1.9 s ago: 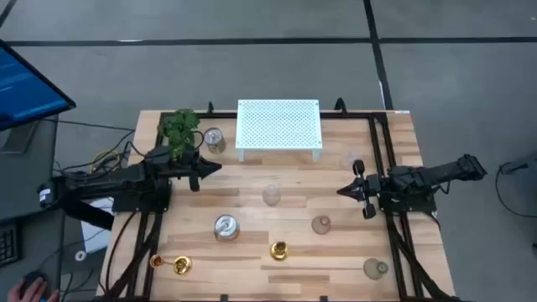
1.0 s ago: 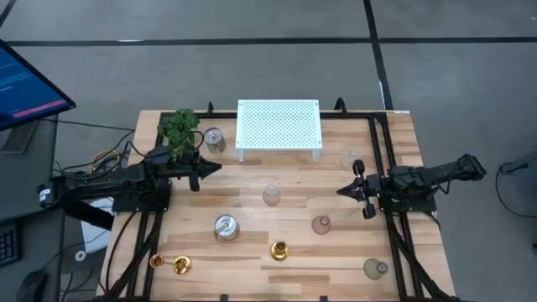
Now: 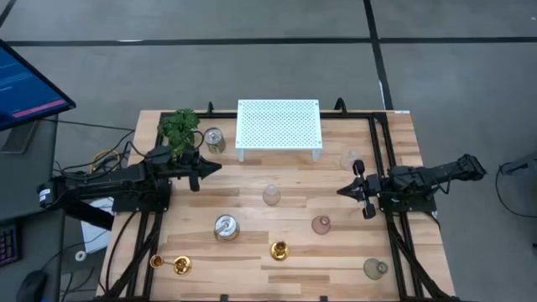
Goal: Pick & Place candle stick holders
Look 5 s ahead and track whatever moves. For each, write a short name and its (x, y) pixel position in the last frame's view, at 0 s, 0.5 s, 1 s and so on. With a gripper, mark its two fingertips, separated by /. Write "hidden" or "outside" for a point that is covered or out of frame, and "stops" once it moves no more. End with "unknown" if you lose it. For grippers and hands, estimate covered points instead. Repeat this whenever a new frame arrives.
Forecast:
robot's left gripper: (224, 166)/(224, 166) (223, 162)/(223, 162) (223, 138)/(223, 138) (248, 123)/(248, 123) (224, 76)/(224, 76) (212, 86)/(215, 86) (202, 92)/(206, 92) (207, 115)/(211, 116) (206, 119)/(214, 124) (208, 119)/(213, 124) (211, 122)/(216, 127)

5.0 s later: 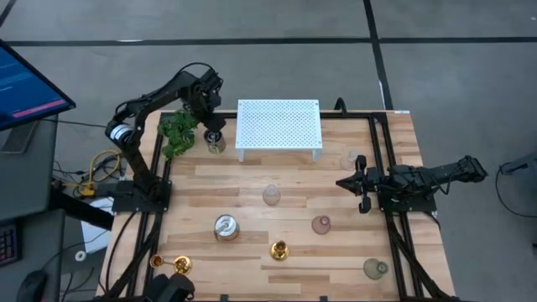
silver metal cup with handle: (215, 140) (215, 140) (215, 138) (215, 136) (216, 133) (216, 131) (216, 125) (225, 118) (235, 113) (245, 108) (250, 109)
robot's left gripper: (211, 122)/(216, 127) (209, 127)/(215, 132) (212, 131)/(213, 132) (212, 129)/(212, 129) (211, 123)/(211, 123) (208, 122)/(208, 122) (206, 119)/(206, 119) (211, 111)/(211, 111) (229, 105)/(229, 105) (235, 97)/(235, 97) (242, 101)/(242, 101)

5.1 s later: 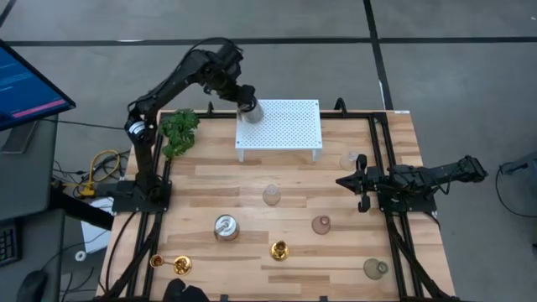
robot's left gripper: (241, 100)/(241, 100) (240, 100)/(241, 100) (241, 94)/(244, 96) (238, 93)/(238, 93) (255, 134)/(255, 134) (248, 128)/(248, 128) (249, 121)/(249, 121) (247, 115)/(247, 115) (245, 112)/(245, 112) (230, 139)/(230, 139) (219, 169)/(220, 169)

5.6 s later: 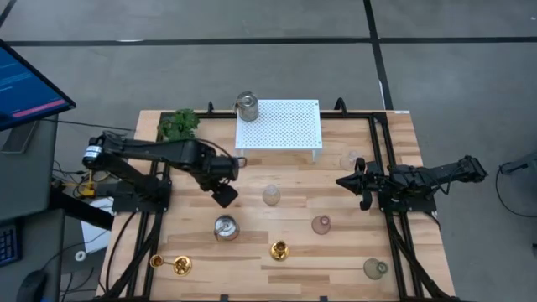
copper and silver cup with handle: (227, 227) (227, 227) (227, 227) (227, 227) (226, 228) (231, 216) (239, 193) (244, 167) (244, 145) (242, 134) (246, 136)
robot's left gripper: (215, 187)/(222, 195) (213, 200)/(219, 210) (214, 205)/(221, 214) (215, 209)/(222, 217) (217, 214)/(220, 218) (223, 207)/(223, 207) (229, 186)/(229, 186) (232, 155)/(232, 155) (234, 133)/(234, 133) (231, 123)/(231, 123) (233, 122)/(233, 122)

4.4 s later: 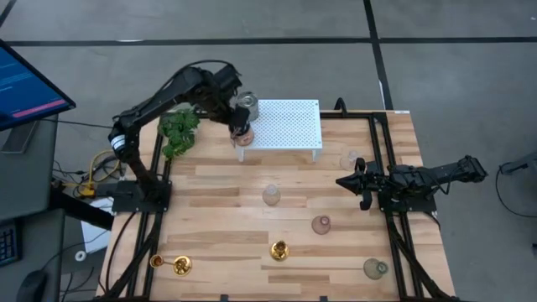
robot's left gripper: (230, 123)/(230, 123) (235, 124)/(235, 124) (237, 120)/(237, 120) (237, 120)/(237, 120) (236, 119)/(239, 120) (234, 116)/(236, 117) (222, 89)/(222, 89) (210, 94)/(211, 94) (208, 96)/(208, 96) (202, 92)/(202, 92) (188, 150)/(188, 151)
robot's right gripper: (335, 181)/(335, 181) (335, 181)/(335, 181) (335, 180)/(335, 180) (335, 180)/(335, 180) (335, 180)/(335, 180) (335, 181)/(335, 180) (348, 159)/(348, 159) (403, 118)/(403, 118) (346, 133)/(347, 129) (308, 181)/(306, 160) (311, 186)/(308, 164)

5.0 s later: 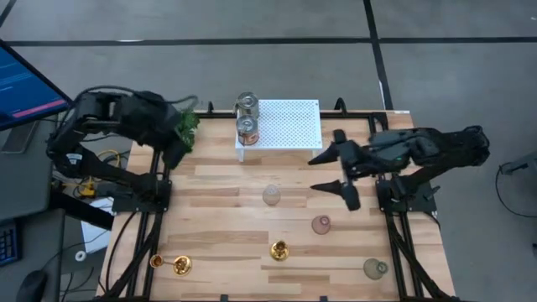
tall gold candlestick holder: (172, 264) (172, 264) (172, 264) (172, 264) (172, 264) (172, 264) (172, 264) (172, 264) (174, 268) (185, 262) (206, 229)
robot's left gripper: (188, 150)/(188, 151) (197, 191)/(199, 196) (193, 212)/(198, 219) (179, 230)/(185, 236) (173, 243)/(178, 251) (166, 254)/(170, 262) (162, 257)/(166, 265) (163, 261)/(167, 269) (158, 265)/(160, 269) (164, 262)/(164, 263) (193, 230)/(194, 230)
robot's right gripper: (311, 186)/(308, 164) (320, 193)/(318, 170) (322, 194)/(320, 172) (324, 199)/(320, 177) (324, 199)/(320, 177) (322, 199)/(318, 176) stops

